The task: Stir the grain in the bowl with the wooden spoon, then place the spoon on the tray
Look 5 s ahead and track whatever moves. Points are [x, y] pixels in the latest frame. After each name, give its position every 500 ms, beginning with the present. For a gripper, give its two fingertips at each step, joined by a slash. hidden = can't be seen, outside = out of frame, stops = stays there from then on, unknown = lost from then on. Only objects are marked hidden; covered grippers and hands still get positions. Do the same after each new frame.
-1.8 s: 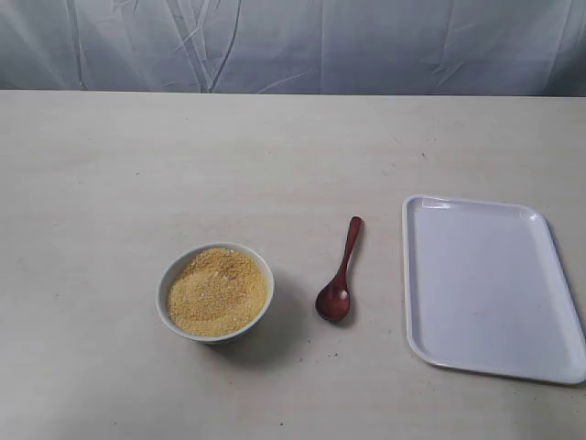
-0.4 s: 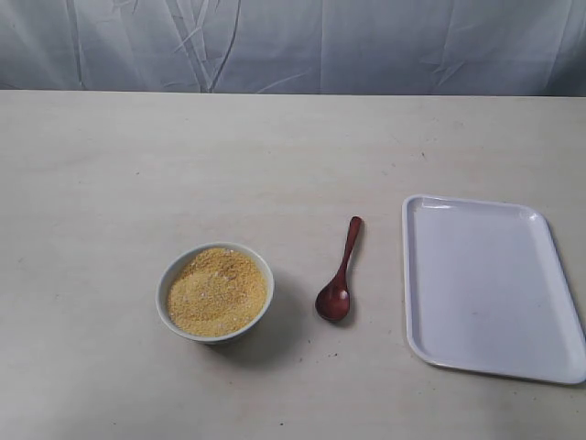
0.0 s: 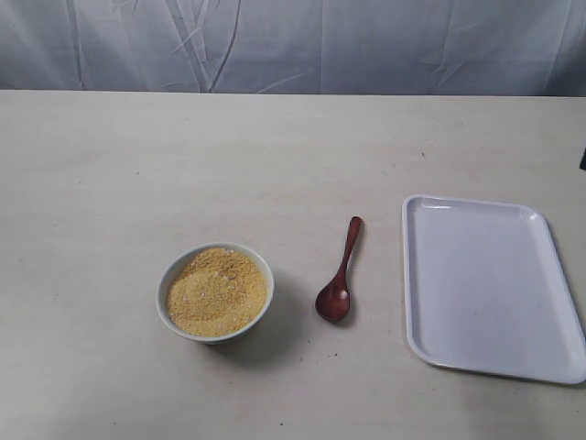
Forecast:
dark red wooden spoon: [340, 274] [340, 274] [340, 274] [340, 274] [343, 270] [303, 265] [263, 261] [239, 259] stops
robot's right gripper: outside [473, 186]/[473, 186] [345, 206]/[345, 206] [329, 230]/[356, 233] [343, 241]/[352, 242] [253, 161]/[263, 165] [218, 215]/[229, 217] [234, 219]/[244, 220] [222, 221]/[260, 226] [237, 187]/[275, 193] [244, 208]/[272, 214]

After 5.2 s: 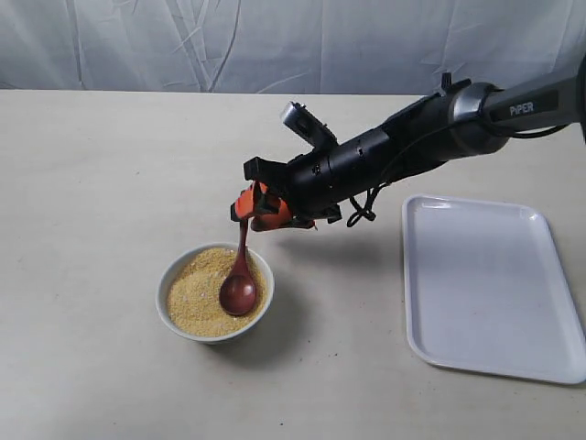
dark red wooden spoon: [241, 258] [241, 258] [247, 251] [223, 232] [199, 224] [183, 228] [182, 253] [194, 251] [206, 248] [196, 246] [184, 235]
robot's right gripper: [231, 213]/[256, 222] [225, 210]/[247, 221] [230, 204]/[234, 207] [208, 158]/[212, 161] [164, 202]/[170, 200] [146, 169]/[153, 166] [158, 224]/[165, 220] [147, 168]/[155, 165] [181, 199]/[188, 196] [153, 222]/[160, 219] [137, 181]/[145, 178]

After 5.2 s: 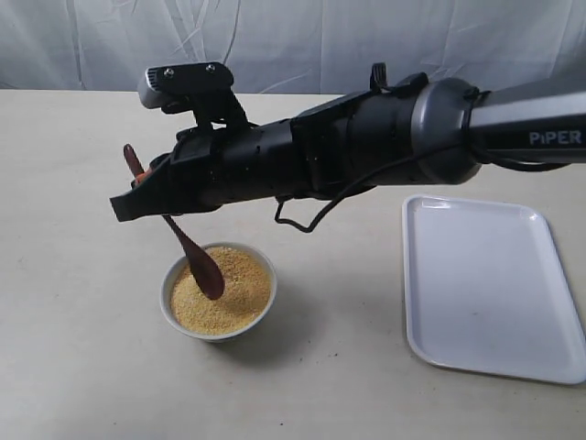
dark red wooden spoon: [179, 231] [196, 243] [216, 224] [207, 231] [191, 245] [183, 245] [201, 208] [192, 240] [187, 215] [174, 162] [318, 174]
robot's right gripper: [136, 190]/[144, 187] [164, 211]/[171, 207] [178, 166]/[186, 163] [156, 212]/[163, 209] [121, 188]/[129, 185] [143, 216]/[150, 212] [171, 174]/[179, 171] [150, 207]/[158, 203] [148, 176]/[156, 172] [128, 106]/[137, 103] [272, 126]/[279, 125]

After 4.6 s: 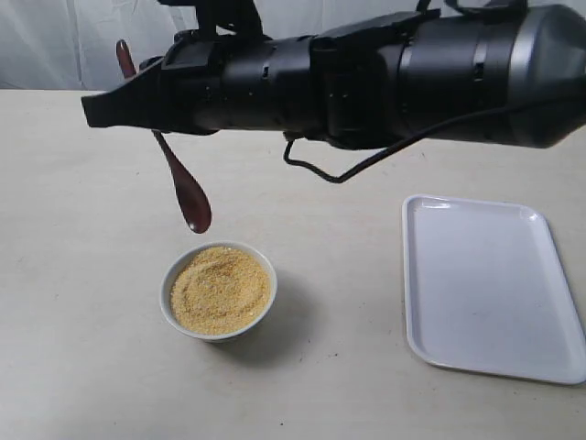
dark red wooden spoon: [170, 149] [354, 181] [398, 218] [441, 255] [476, 285] stops
robot's right gripper: [126, 93]/[136, 91] [318, 125]/[325, 125] [483, 170]/[489, 173] [472, 224]/[479, 227] [466, 211]/[497, 225] [514, 192]/[515, 192] outside outside outside outside outside

